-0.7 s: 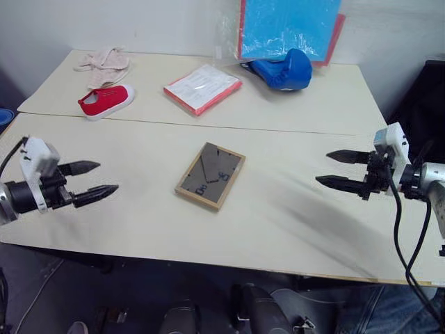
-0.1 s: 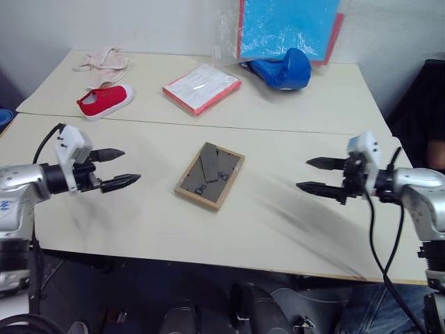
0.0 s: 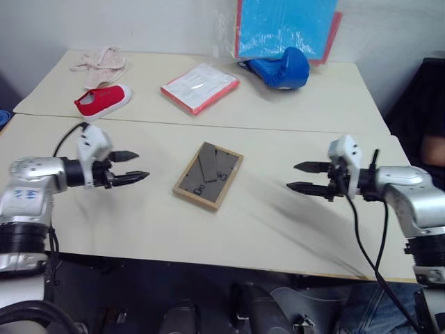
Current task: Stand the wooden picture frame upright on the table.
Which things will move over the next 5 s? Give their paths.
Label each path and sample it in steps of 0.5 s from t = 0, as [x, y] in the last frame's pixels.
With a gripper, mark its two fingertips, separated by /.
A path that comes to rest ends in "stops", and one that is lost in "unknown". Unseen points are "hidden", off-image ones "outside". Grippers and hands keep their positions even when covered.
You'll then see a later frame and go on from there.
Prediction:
wooden picture frame: [210, 175] [216, 179] [223, 183] [222, 187] [220, 190] [220, 191] [217, 186] [210, 174] [216, 167] [215, 165] [216, 160]
left gripper: [139, 155]/[150, 173] [155, 171]/[165, 183] [172, 186]/[180, 193] [192, 199]/[199, 199] [204, 202]/[211, 201] [204, 211]/[211, 210] [212, 212]/[221, 208] [209, 205]/[216, 202] [212, 204]/[218, 204] [209, 202]/[216, 203] [210, 198]/[216, 199]
right gripper: [293, 166]/[286, 185] [277, 172]/[271, 183] [260, 178]/[256, 182] [249, 184]/[246, 185] [249, 189]/[245, 191] [250, 201]/[247, 203] [244, 206]/[241, 208] [248, 191]/[246, 200] [231, 152]/[225, 170] [238, 152]/[232, 176] [238, 141]/[236, 168]

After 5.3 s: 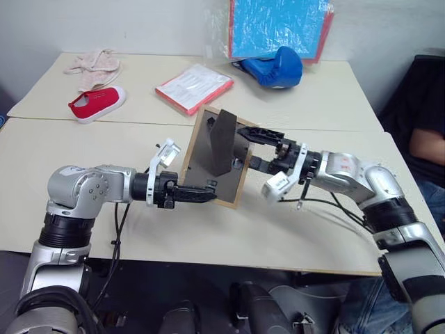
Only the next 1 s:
wooden picture frame: [218, 157] [215, 155] [212, 129]
left gripper: [211, 196]/[218, 196] [207, 186]/[213, 185] [143, 149]/[163, 180]
right gripper: [236, 131]/[236, 159] [226, 141]/[230, 150] [224, 141]/[221, 152]

